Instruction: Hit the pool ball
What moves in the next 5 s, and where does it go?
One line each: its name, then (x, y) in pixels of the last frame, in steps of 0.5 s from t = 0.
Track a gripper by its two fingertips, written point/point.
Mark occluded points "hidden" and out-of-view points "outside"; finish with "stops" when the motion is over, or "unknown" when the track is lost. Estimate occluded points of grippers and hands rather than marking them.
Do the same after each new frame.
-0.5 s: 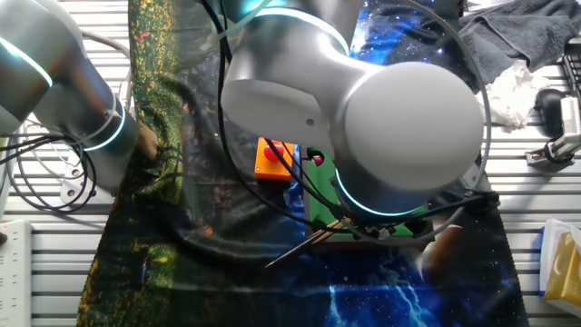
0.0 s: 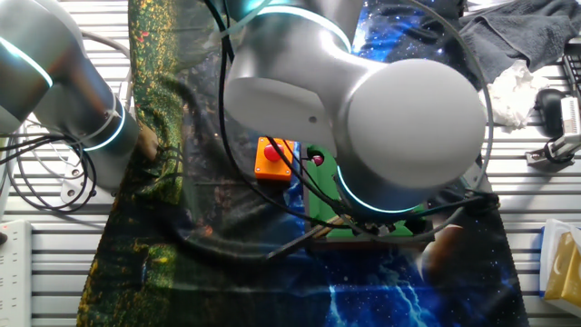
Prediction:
wooden cue stick with black handle: (349, 215) (352, 171) (356, 127) (357, 111) (357, 114) stops
gripper: (354, 207)/(358, 213) (361, 164)/(363, 170) (364, 121)/(365, 127) (363, 112)/(364, 117) (362, 114)/(363, 120) (362, 116)/(363, 121) (361, 116)/(363, 122) (362, 109)/(365, 122) stops

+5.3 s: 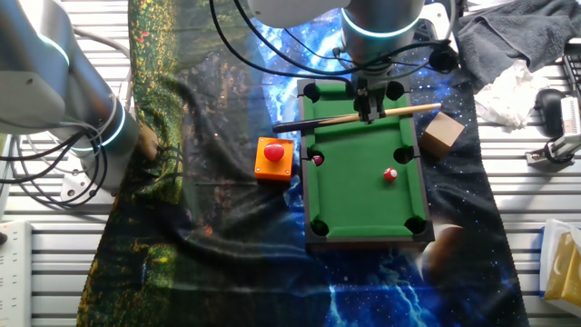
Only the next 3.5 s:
gripper: (361, 106)/(364, 120) (359, 122)/(361, 130) (353, 150)/(353, 150) stops

